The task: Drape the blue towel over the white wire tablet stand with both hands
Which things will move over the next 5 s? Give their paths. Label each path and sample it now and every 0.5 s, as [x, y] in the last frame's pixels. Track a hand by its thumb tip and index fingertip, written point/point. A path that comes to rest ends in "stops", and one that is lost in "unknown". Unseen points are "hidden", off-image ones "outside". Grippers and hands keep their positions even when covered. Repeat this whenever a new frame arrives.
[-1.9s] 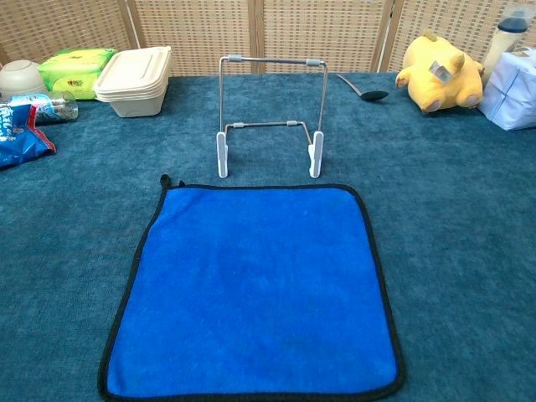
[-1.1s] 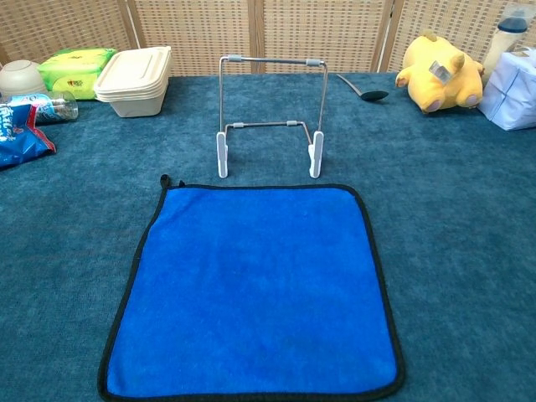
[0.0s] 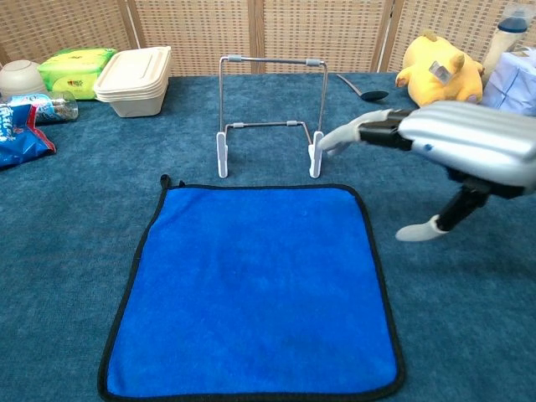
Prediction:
right robot hand: [399, 235]/[320, 147] [379, 260]/[300, 185] [379, 263]/[301, 195] [380, 266]/[306, 201] [364, 263]/[287, 199] [341, 268]/[265, 207] [327, 262]/[251, 197] [355, 253]/[277, 190] [379, 263]/[300, 200] [360, 266]/[279, 206] [346, 267]/[265, 209]

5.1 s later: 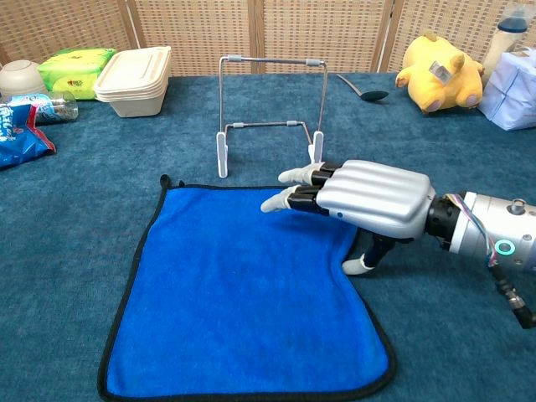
blue towel: [249, 291] [246, 290] [241, 290] [240, 290] stops
left robot hand: outside outside outside outside outside outside outside outside outside [0, 201]/[9, 138] [50, 244]/[97, 196]
right robot hand: [343, 267]/[263, 209] [337, 261]/[258, 200] [323, 240]/[263, 204] [318, 241]/[264, 211] [314, 255]/[253, 219] [305, 253]/[243, 222] [309, 246]/[257, 230] [311, 246]/[292, 256] [313, 246]/[295, 256] stops

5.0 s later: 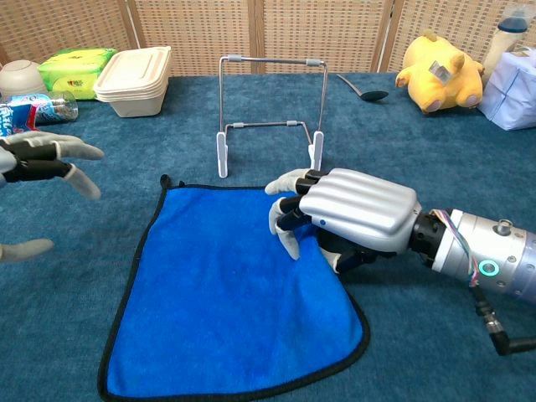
blue towel: [236, 290] [238, 289] [239, 288] [239, 287] [239, 287] [240, 287] [242, 286] [246, 283] [250, 280] [250, 279] [243, 278]
left robot hand: [50, 244]/[97, 196] [95, 265]/[147, 217] [115, 268]/[170, 214] [131, 267]/[188, 213] [135, 266]/[192, 212] [133, 272]/[191, 220] [149, 270]/[204, 220] [163, 266]/[212, 228] [173, 252]/[221, 232] [172, 243]/[192, 254] [157, 227]/[167, 235]
right robot hand: [313, 247]/[296, 258] [319, 245]/[303, 255] [323, 241]/[305, 251] [324, 240]/[307, 249] [326, 239]/[309, 248] [327, 239]/[310, 249] [330, 238]/[313, 248] [332, 235]/[315, 245] [334, 232]/[317, 241] [333, 234]/[316, 243] [329, 230]/[308, 237]

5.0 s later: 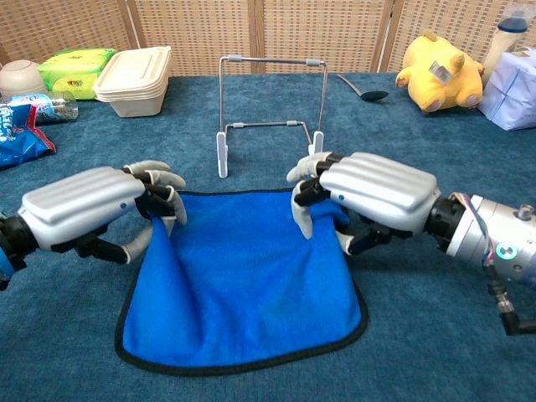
blue towel: [243, 278] [243, 185] [256, 52] [274, 2] [276, 8] [278, 24] [274, 34] [271, 47] [261, 59] [258, 63] [253, 57]
left robot hand: [157, 227]/[167, 235] [129, 127]/[149, 133] [111, 7]/[144, 10] outside outside outside [181, 0]/[197, 0] [182, 1]/[199, 0] [174, 9]/[188, 1] [170, 13]/[184, 4] [164, 5]/[179, 1]
right robot hand: [329, 230]/[308, 237] [353, 137]/[329, 137] [393, 18]/[364, 13] outside outside outside [367, 0]/[345, 0] [357, 1]/[337, 1] [345, 17]/[327, 13] [344, 24]/[326, 22] [341, 19]/[324, 17]

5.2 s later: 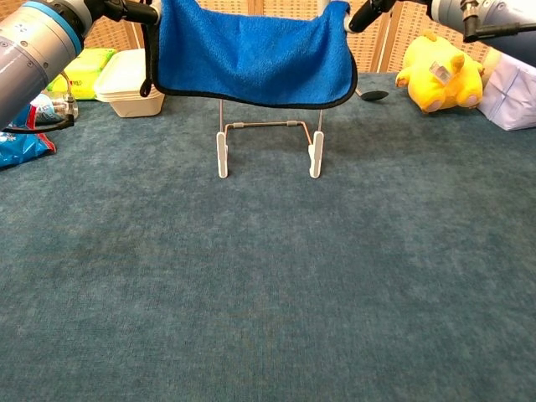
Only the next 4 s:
blue towel: [250, 54] [254, 59] [262, 91] [271, 100] [274, 104] stops
left robot hand: [162, 2]/[177, 0] [162, 9]/[177, 2] [168, 36]/[155, 0] [147, 56]/[149, 0] [125, 45]/[128, 0] [49, 50]/[49, 0] outside outside outside
right robot hand: [340, 17]/[322, 14] [343, 23]/[325, 20] [361, 69]/[325, 13] [380, 74]/[330, 4] [411, 67]/[359, 0] [475, 41]/[435, 0] outside outside outside

